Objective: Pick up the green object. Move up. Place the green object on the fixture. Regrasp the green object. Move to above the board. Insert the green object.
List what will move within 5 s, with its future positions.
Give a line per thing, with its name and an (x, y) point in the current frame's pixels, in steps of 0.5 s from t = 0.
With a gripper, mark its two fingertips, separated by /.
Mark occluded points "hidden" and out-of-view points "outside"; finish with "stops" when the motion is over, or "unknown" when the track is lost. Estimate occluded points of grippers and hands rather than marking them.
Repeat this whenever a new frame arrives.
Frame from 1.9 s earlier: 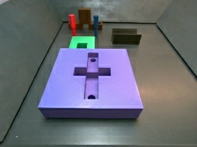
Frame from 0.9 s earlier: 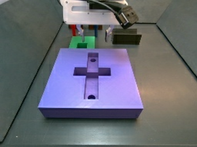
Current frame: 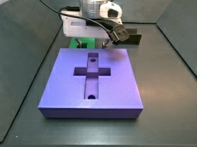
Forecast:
green U-shaped block: (82, 44) (83, 44) (84, 40) (85, 41) (87, 35) (87, 30) (92, 27) (98, 22) (108, 15) (118, 7) (124, 5)
gripper: (102, 52)/(82, 52) (96, 52)/(87, 52) (97, 48)/(88, 48) (97, 49)/(88, 49) (99, 44)/(90, 44) (99, 37)/(90, 37) (106, 35)/(96, 34) (115, 26)/(104, 26) (129, 9)/(117, 8) (137, 5)/(125, 4) (141, 3)/(130, 3)

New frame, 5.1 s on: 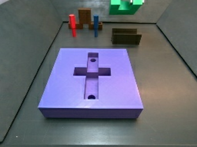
green U-shaped block: (125, 5) (131, 9) (128, 17) (126, 23) (126, 27) (126, 29) (126, 31) (126, 33) stops
gripper: (142, 3)/(131, 3) (147, 9)/(136, 9) (141, 17)/(132, 17) (141, 20)/(131, 20) (141, 24)/(132, 24) (141, 26)/(132, 27) (147, 26)/(127, 26) (153, 9)/(131, 11) (146, 10)/(124, 11) (146, 10)/(125, 10) (157, 4)/(134, 5)

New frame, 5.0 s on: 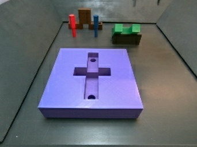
green U-shaped block: (126, 33) (126, 33) (126, 33) (126, 33) (126, 33) (126, 33) (126, 33) (126, 32) (127, 30) (129, 27) (129, 25)
gripper: (157, 4)/(134, 5) (156, 6)/(134, 9) (149, 16)/(129, 21) (147, 19)/(127, 22) (145, 24)/(126, 24) (147, 28)/(128, 29) (146, 28)/(127, 29) (145, 30)/(126, 31) (140, 29)/(132, 29) (142, 28)/(133, 28) (142, 27)/(133, 28)

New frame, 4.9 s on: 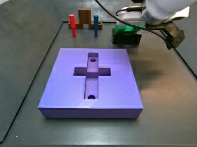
green U-shaped block: (129, 25) (130, 24) hidden hidden hidden hidden hidden (87, 8) (97, 19) (105, 40) (104, 51)
gripper: (142, 27)/(133, 27) (144, 24)/(135, 24) outside outside outside outside outside outside (125, 12)/(106, 11) (132, 36)/(114, 36) (127, 46)/(111, 46)

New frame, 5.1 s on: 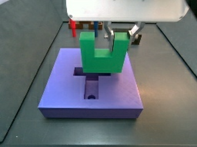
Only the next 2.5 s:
green U-shaped block: (103, 53) (103, 55) (100, 57) (92, 56) (93, 59) (93, 65)
gripper: (127, 48)/(111, 48) (126, 52)/(110, 52) (122, 54)/(107, 53) (114, 53)/(99, 53) (115, 57)/(100, 57) (114, 64)/(100, 63)

